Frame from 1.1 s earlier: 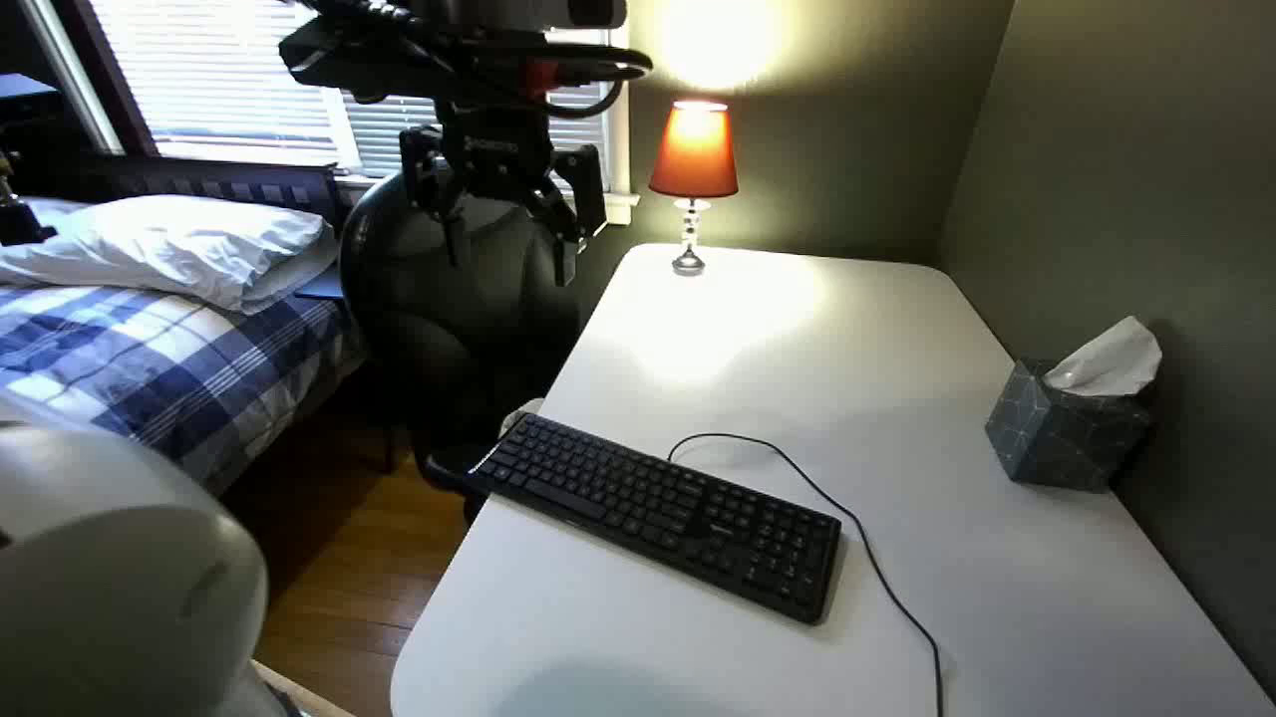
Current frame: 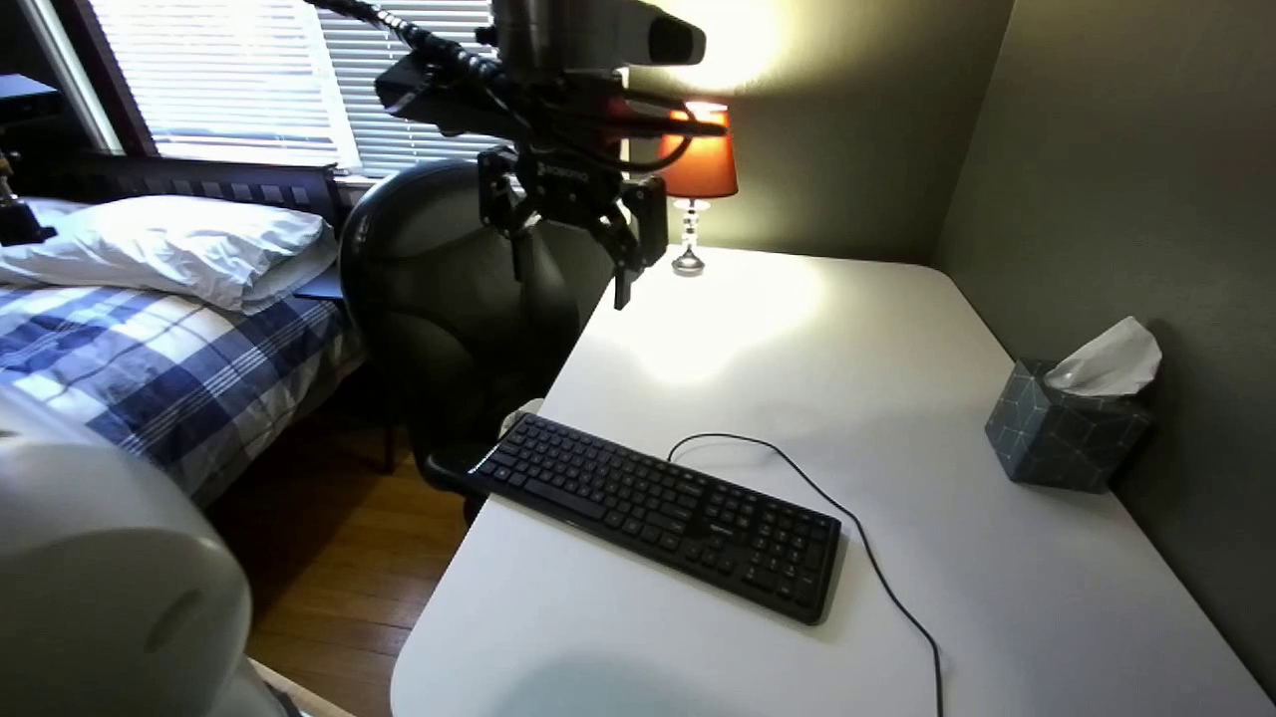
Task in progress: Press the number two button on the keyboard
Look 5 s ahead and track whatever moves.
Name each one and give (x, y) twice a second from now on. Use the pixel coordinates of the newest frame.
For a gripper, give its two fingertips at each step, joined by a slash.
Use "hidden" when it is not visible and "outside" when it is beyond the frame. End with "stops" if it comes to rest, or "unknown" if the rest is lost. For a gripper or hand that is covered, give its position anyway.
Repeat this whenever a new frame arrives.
gripper: (622, 305)/(532, 281) (704, 371)/(621, 332) (756, 420)/(676, 379) (788, 458)/(710, 417) (789, 455)/(710, 414) (795, 463)/(737, 434) (776, 483)/(762, 476) (777, 510)/(776, 509) (783, 524)/(782, 524) stops

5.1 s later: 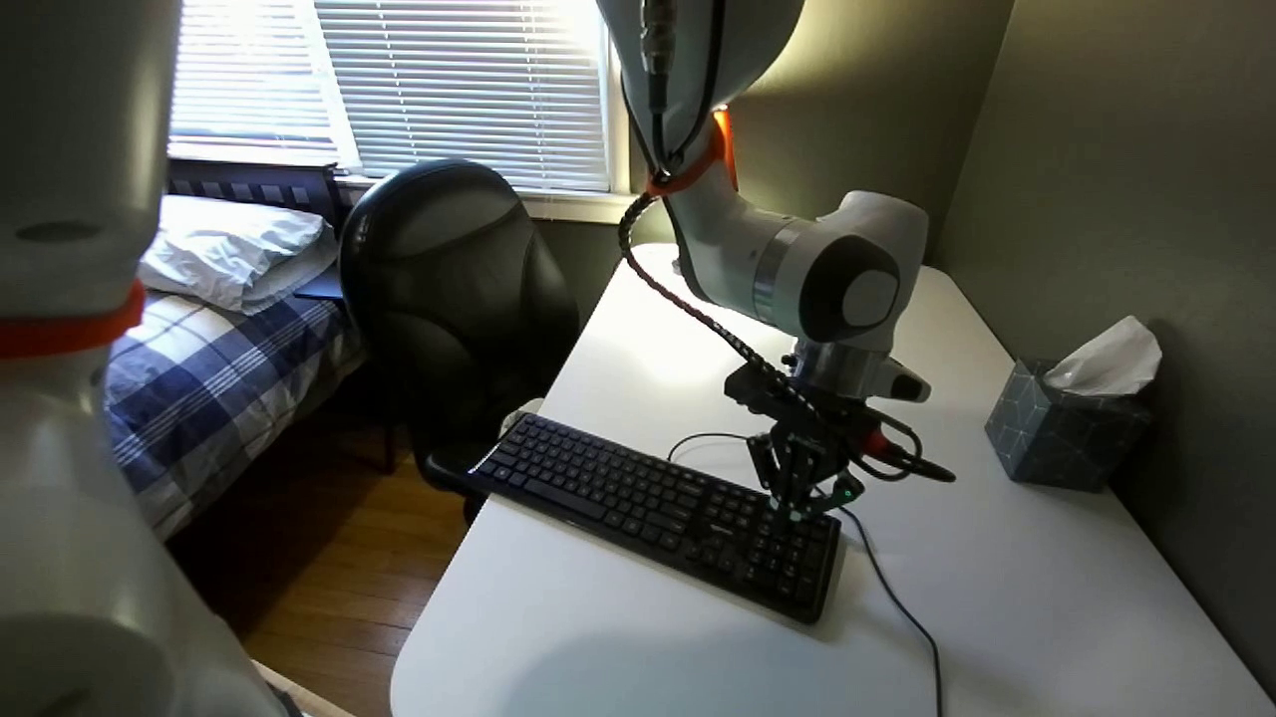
gripper: (782, 534)/(781, 534) (777, 536)/(776, 535) (777, 535)/(777, 535) (780, 538)/(779, 537) (780, 539)/(779, 538) (779, 538)/(779, 538) (780, 538)/(779, 537) (782, 533)/(782, 533) (798, 520)/(788, 514) (830, 513)/(779, 483) (846, 493)/(773, 454)

